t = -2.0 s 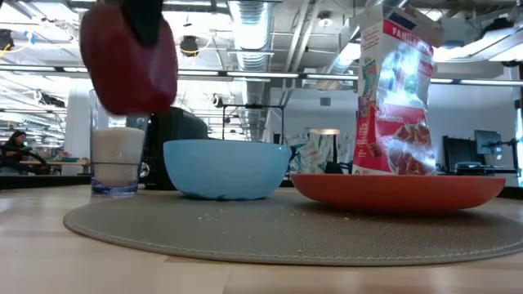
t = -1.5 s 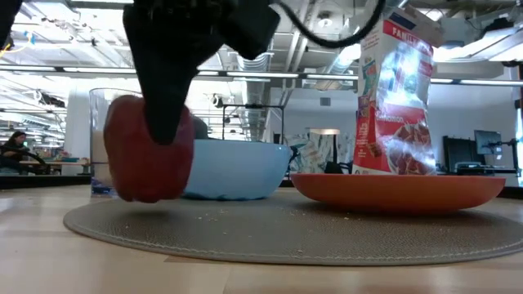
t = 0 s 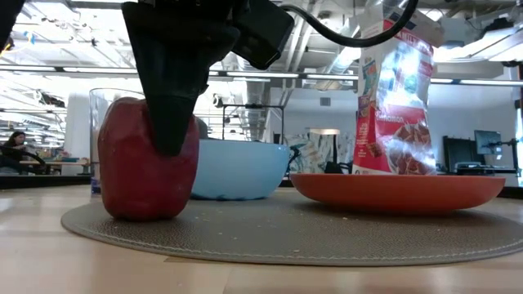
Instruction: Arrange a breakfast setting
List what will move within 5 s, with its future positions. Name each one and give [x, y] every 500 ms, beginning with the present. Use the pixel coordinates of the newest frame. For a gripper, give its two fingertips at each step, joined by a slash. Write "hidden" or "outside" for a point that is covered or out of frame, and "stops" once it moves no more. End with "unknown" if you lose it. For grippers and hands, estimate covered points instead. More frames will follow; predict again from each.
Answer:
robot's left gripper: [166, 158]/[165, 159] [170, 153]/[171, 149] [198, 89]/[206, 67] outside outside outside outside [159, 21]/outside [169, 28]/outside [170, 28]/outside [176, 25]/outside

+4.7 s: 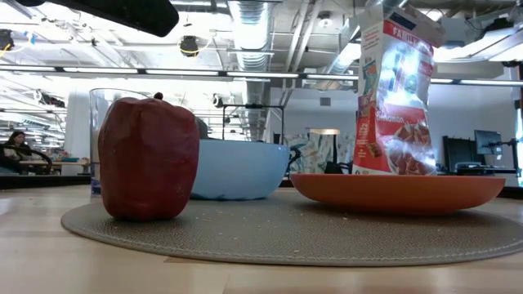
robot's left gripper: [172, 27]/outside [178, 25]/outside [179, 24]/outside [186, 15]/outside [188, 13]/outside [188, 13]/outside [191, 9]/outside [195, 1]/outside [198, 4]/outside outside outside

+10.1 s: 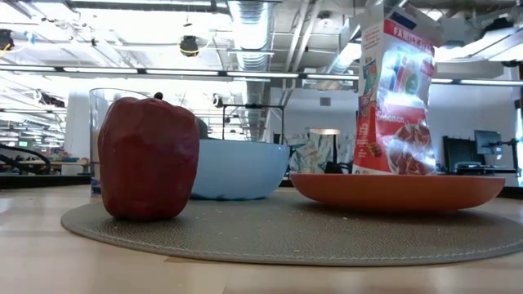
spoon with teal and white handle: hidden hidden hidden hidden hidden hidden hidden [200, 2] [101, 14] [93, 45] [101, 95]
robot's left gripper: outside outside outside [262, 0]/outside outside [269, 1]/outside outside outside [141, 3]/outside [88, 69]/[89, 67] [112, 111]/[114, 108]

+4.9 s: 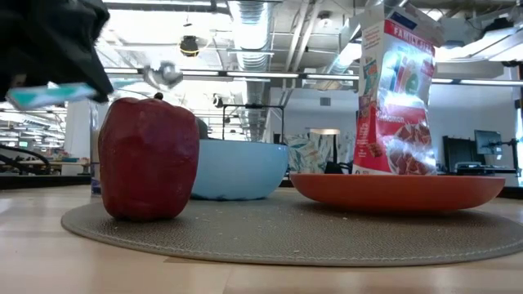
red bell pepper: [149, 158] [149, 158] [149, 158] [149, 158] [151, 158] [146, 159] [137, 159] stops
spoon with teal and white handle: [98, 87] [110, 124] [118, 160] [126, 167] [129, 189] [127, 188] [136, 195] stops
round gray placemat: [296, 226] [296, 226] [296, 226] [296, 226] [299, 226] [297, 225] [287, 225] stops
robot's left gripper: [110, 97]/[112, 94] [107, 132]/[109, 130] [117, 170]/[119, 168] [122, 176]/[124, 174] [128, 199]/[130, 198] [124, 201]/[131, 198] [117, 200]/[136, 189] [114, 168]/[131, 154] [129, 58]/[132, 32] outside [179, 3]/[179, 3]

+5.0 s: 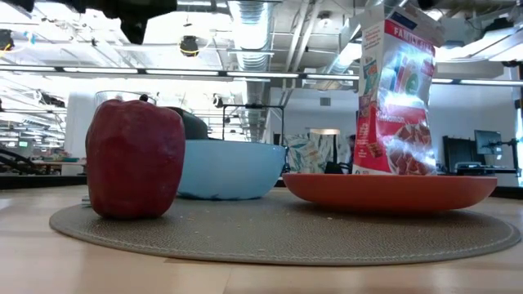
robot's left gripper: [179, 3]/[179, 3] [148, 38]/[148, 38] [129, 44]/[129, 44] [134, 59]/[134, 59] [138, 82]/[138, 82] stops
robot's right gripper: outside [435, 3]/[435, 3] [441, 34]/[440, 35] [431, 57]/[428, 60] [431, 62]/[428, 65] stops

